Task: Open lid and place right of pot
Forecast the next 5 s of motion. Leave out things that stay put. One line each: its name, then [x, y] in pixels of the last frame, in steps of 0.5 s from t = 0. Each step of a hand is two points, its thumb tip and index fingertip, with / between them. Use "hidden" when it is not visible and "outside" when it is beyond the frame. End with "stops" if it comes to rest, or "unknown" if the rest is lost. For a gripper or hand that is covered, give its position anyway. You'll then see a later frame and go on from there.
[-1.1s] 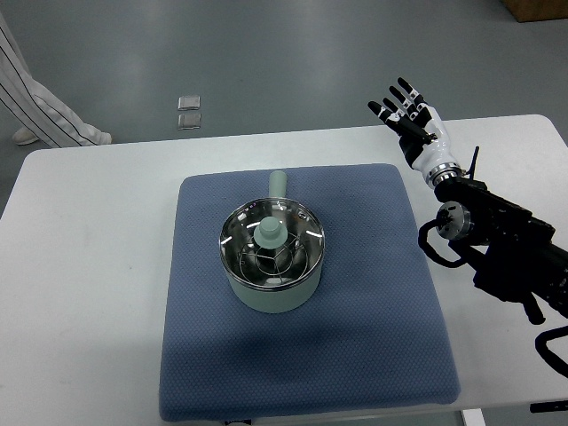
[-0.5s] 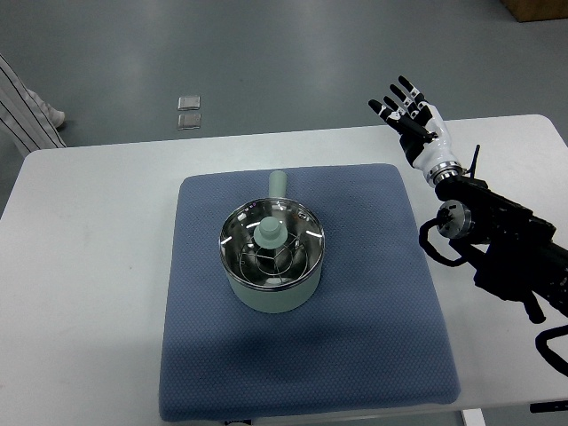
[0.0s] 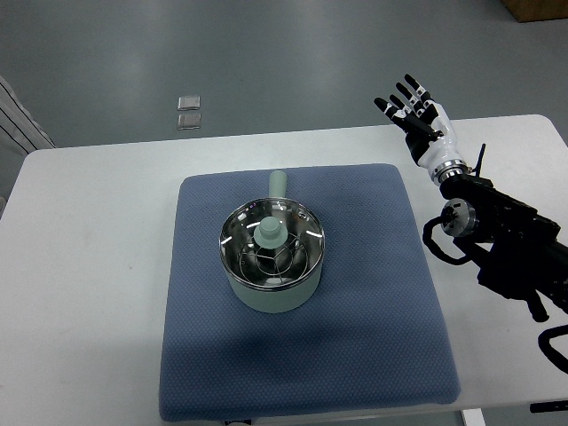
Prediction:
white and black robot hand: [376, 101]/[407, 76] [371, 85]/[401, 57] [330, 71]/[339, 0] [281, 137]/[218, 65] [280, 194]/[193, 178] [295, 220]/[211, 221] [308, 227]/[235, 229] [313, 229]/[252, 233] [311, 228]/[256, 233] [308, 230]/[257, 234] [306, 232]/[257, 235]

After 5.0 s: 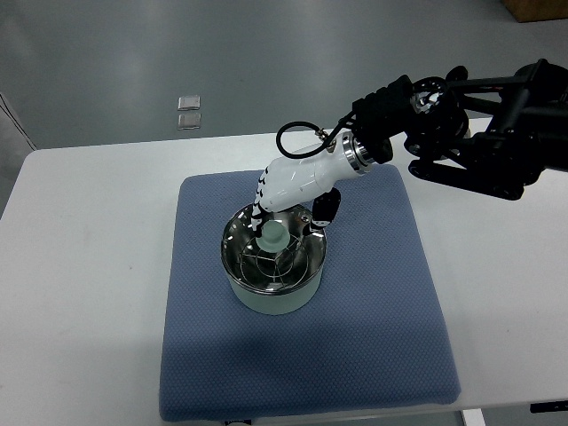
glass lid with green knob: [274, 246] [274, 248] [276, 250] [275, 251] [276, 246] [278, 241] [287, 229] [330, 193] [380, 196] [391, 228] [391, 228]
white and black robot hand: [306, 232]/[257, 235] [304, 230]/[258, 238] [304, 231]/[262, 239] [304, 233]/[260, 241] [299, 227]/[261, 235] [295, 221]/[262, 229] [301, 210]/[272, 216] [347, 175]/[319, 176] [395, 184]/[369, 180] [399, 208]/[372, 203] [382, 193]/[331, 147]

